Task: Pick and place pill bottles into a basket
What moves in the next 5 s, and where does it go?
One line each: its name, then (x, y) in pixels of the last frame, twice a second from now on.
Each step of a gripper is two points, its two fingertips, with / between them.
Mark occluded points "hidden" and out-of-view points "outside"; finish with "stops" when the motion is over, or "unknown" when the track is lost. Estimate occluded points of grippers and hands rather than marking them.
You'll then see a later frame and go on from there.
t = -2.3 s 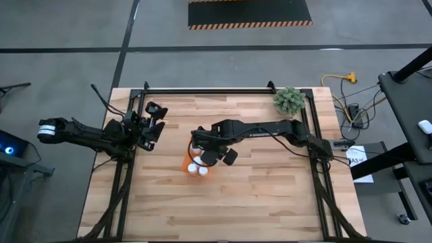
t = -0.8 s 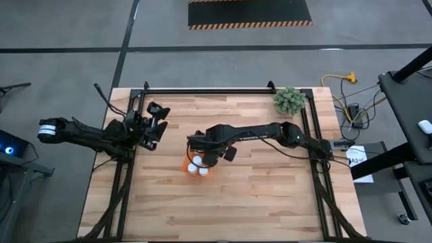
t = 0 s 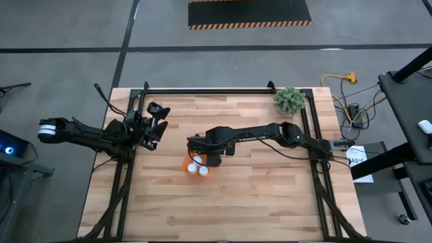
robot's left gripper: (169, 108)/(168, 120) (169, 108)/(168, 120) (169, 108)/(168, 120) (172, 110)/(171, 122) (179, 115)/(180, 127) (187, 123)/(188, 134) (174, 118)/(175, 129) (175, 118)/(176, 130) (176, 120)/(179, 131) (170, 119)/(172, 131) (159, 117)/(161, 128)
robot's right gripper: (214, 149)/(207, 148) (213, 149)/(206, 148) (214, 149)/(205, 147) (208, 145)/(201, 138) (218, 166)/(211, 160) (218, 171)/(211, 166) (214, 150)/(209, 141) (236, 130)/(236, 120) (235, 132)/(234, 122) (249, 128)/(249, 117) (274, 126)/(274, 116)

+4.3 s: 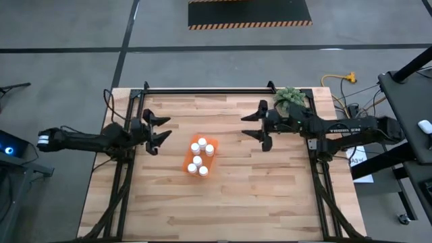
robot's left gripper: (170, 119)/(172, 130) (164, 118)/(166, 129) (158, 117)/(159, 128) (157, 117)/(158, 128) (157, 117)/(158, 128) (163, 122)/(165, 133) (167, 126)/(169, 138) (167, 126)/(169, 138) (170, 138)/(170, 150) (172, 141)/(171, 153) (172, 142)/(171, 154)
robot's right gripper: (241, 130)/(240, 120) (266, 125)/(266, 115) (285, 127)/(285, 116) (296, 127)/(296, 116) (295, 130)/(295, 119) (278, 137)/(279, 127) (273, 143)/(273, 133) (272, 146)/(273, 136) stops

